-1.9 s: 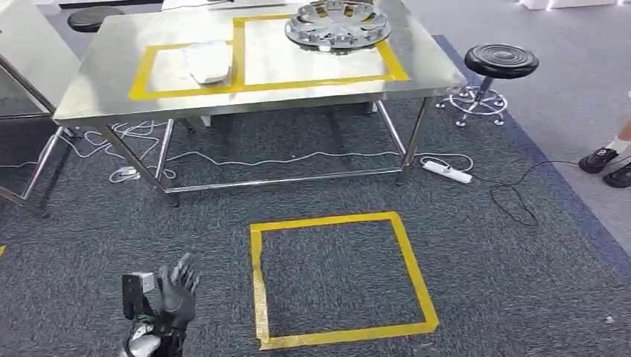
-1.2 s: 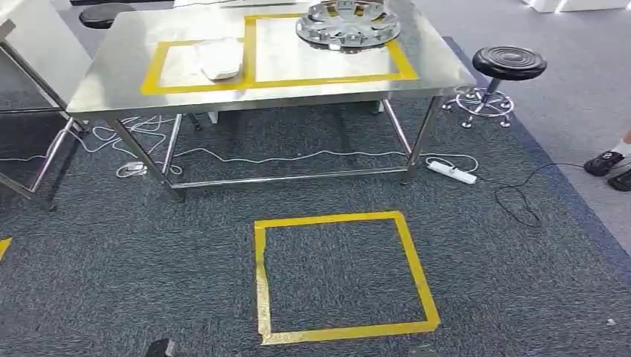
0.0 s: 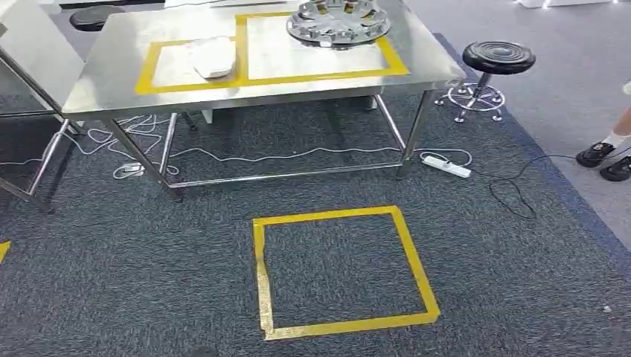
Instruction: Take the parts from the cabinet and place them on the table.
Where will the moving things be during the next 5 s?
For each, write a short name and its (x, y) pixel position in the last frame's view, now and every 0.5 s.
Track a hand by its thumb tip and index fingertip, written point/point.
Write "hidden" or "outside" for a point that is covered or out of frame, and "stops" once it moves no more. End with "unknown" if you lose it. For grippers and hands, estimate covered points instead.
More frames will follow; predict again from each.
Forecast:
human hand on the left: outside (599, 35)/(595, 38) (529, 9)/(525, 14) (496, 13)/(490, 18) outside outside outside (190, 2)/(185, 9) (107, 14)/(102, 23) (17, 24)/(13, 34) outside
human hand on the right: outside outside outside (576, 47)/(582, 54) (506, 24)/(512, 30) (438, 22)/(443, 28) (353, 11)/(359, 16) (292, 13)/(298, 18) (213, 16)/(221, 21) (140, 21)/(149, 26) (47, 42)/(59, 46)

